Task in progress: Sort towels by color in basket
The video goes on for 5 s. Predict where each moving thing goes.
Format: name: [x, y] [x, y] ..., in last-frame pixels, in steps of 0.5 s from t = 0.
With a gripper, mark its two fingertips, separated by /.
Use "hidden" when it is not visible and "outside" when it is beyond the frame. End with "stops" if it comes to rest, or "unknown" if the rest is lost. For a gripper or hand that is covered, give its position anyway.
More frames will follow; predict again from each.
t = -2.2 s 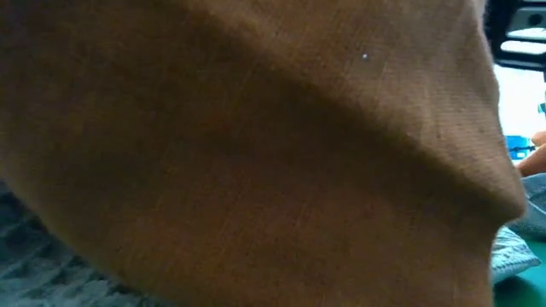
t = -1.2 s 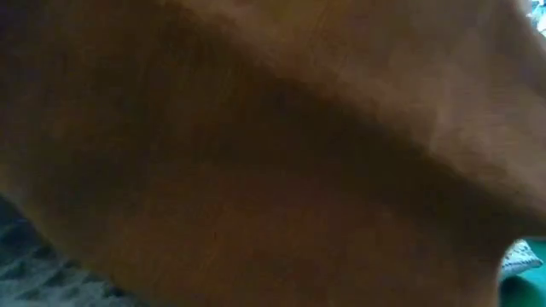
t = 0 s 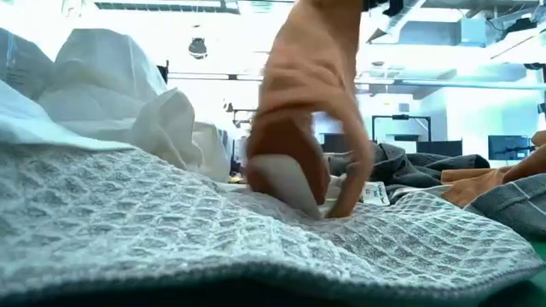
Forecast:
orange towel: [309, 115] [332, 149] [334, 177] [334, 179] [327, 180] [306, 182] [286, 148] [257, 114] [227, 97] [203, 84] hidden
robot's left gripper: outside outside outside outside outside outside outside outside [182, 42]/[191, 29] [149, 57]/[165, 46] [146, 58]/[162, 46]
robot's right gripper: [315, 8]/[315, 8] [320, 103]/[320, 103] [333, 196]/[316, 191] [335, 169]/[298, 160] [362, 216]/[310, 206] [316, 231]/[299, 221] [302, 178]/[300, 177] [266, 50]/[266, 50] [229, 49]/[230, 50] [208, 87]/[208, 87] [200, 124]/[201, 124]

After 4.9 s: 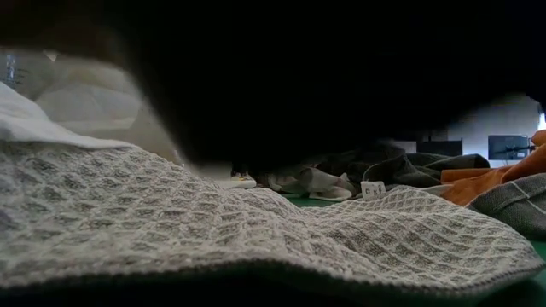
robot's left gripper: [146, 58]/[163, 46] [146, 58]/[162, 46] [147, 58]/[162, 47] [159, 52]/[170, 44] [206, 33]/[212, 24] [227, 33]/[230, 28] [245, 56]/[242, 53] [261, 47]/[258, 34] [262, 26]/[257, 8] [260, 22]/[254, 2] [260, 22]/[255, 2]
robot's right gripper: [201, 123]/[201, 123] [203, 119]/[204, 120] [219, 83]/[219, 87] [257, 47]/[253, 56] [322, 36]/[313, 54] [362, 50]/[355, 73] [406, 100]/[400, 119] [499, 97]/[484, 122] outside/[530, 119] outside outside

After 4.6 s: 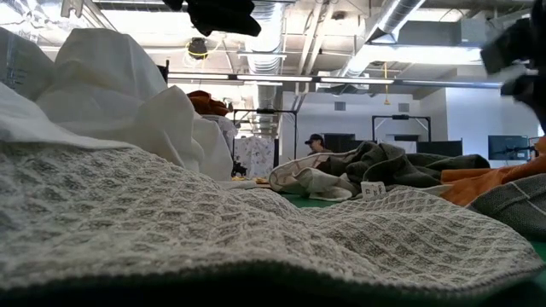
orange towel: [508, 175] [498, 178] [473, 169] [437, 151] [400, 133] [385, 128] [379, 138] [363, 124] [324, 103] [266, 71] [239, 66]
robot's left gripper: [260, 22]/[254, 2] [260, 21]/[255, 2] [261, 22]/[256, 1] [255, 31]/[250, 13] [250, 41]/[247, 25] [249, 42]/[247, 25] [249, 42]/[247, 25] [249, 43]/[248, 26] [249, 43]/[248, 27] [213, 82]/[212, 75] [204, 86]/[208, 80]
robot's right gripper: outside outside [523, 190]/[517, 188] [393, 98]/[391, 96] [394, 122]/[387, 119] [398, 126]/[390, 123] [390, 132]/[376, 124] [368, 116]/[367, 115] [326, 38]/[326, 38] [281, 16]/[281, 16] [258, 22]/[259, 22]

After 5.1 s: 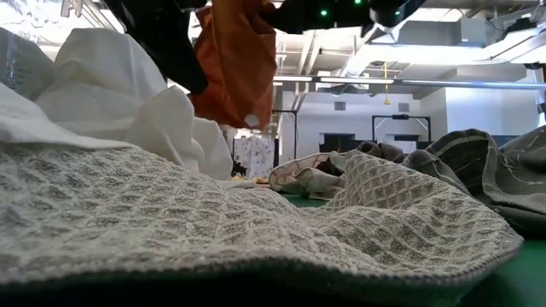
orange towel: [235, 67] [223, 73] [211, 80] [209, 87] [209, 94] [209, 101] [211, 102] [212, 104] [213, 107] [210, 110] [206, 112]
robot's left gripper: [203, 86]/[208, 80] [193, 93]/[202, 85] [153, 99]/[164, 96] [159, 49]/[171, 49] [164, 50]/[172, 58] [180, 65]/[185, 75] [199, 83]/[202, 87] [209, 106]/[209, 104] [208, 134]/[206, 133] [186, 138]/[186, 138] [160, 163]/[160, 163]
robot's right gripper: [253, 21]/[254, 21] outside [227, 51]/[227, 52] [223, 88]/[223, 88] [224, 99]/[224, 99] [217, 106]/[217, 106] [220, 109]/[219, 109] [216, 110]/[216, 110] [221, 112]/[221, 112] [230, 110]/[230, 111] [248, 96]/[244, 98]

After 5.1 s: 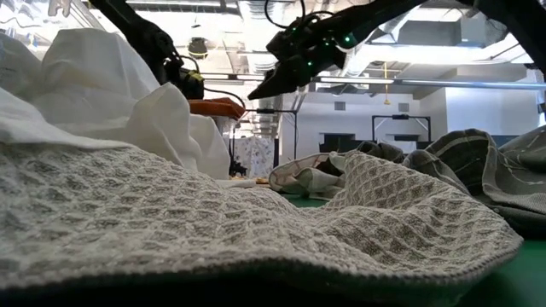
orange towel: [205, 113] [215, 111] [218, 112] [218, 111] [218, 111] [218, 112] [218, 112] [213, 97] [189, 113] [183, 116] [184, 118]
robot's left gripper: [157, 166]/[157, 166] [179, 139]/[178, 138] [181, 113]/[179, 111] [199, 99]/[195, 95] [223, 88]/[219, 80] [224, 110]/[220, 111] [214, 113]/[213, 113] [211, 90]/[211, 90] [164, 114]/[164, 114] [161, 148]/[161, 148] [161, 144]/[163, 143]
robot's right gripper: [253, 95]/[248, 99] [263, 97]/[258, 101] [271, 95]/[264, 99] [264, 101]/[258, 104] [262, 99]/[256, 102] [267, 103]/[261, 107] [270, 106]/[263, 110] [283, 119]/[279, 123] [294, 127]/[291, 132] stops

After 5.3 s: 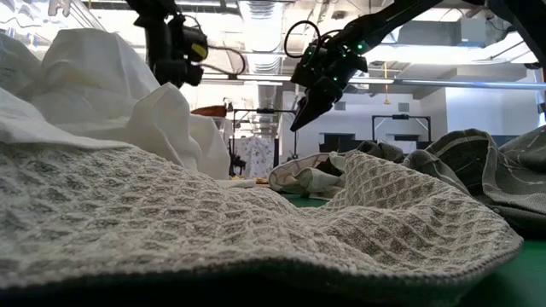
robot's left gripper: [164, 123]/[167, 119] [171, 91]/[174, 86] [228, 72]/[227, 63] [259, 95]/[254, 86] [277, 85]/[270, 74] [267, 77]/[253, 63] [260, 61]/[239, 44] [214, 26]/outside outside outside outside
robot's right gripper: [294, 127]/[290, 132] [302, 131]/[298, 135] [338, 141]/[334, 148] [348, 131]/[344, 141] [336, 123]/[330, 134] [343, 117]/[333, 134] [387, 114]/[366, 143] [417, 47]/[365, 101] outside/[210, 3] [176, 57]/[177, 80] [143, 99]/[156, 127]

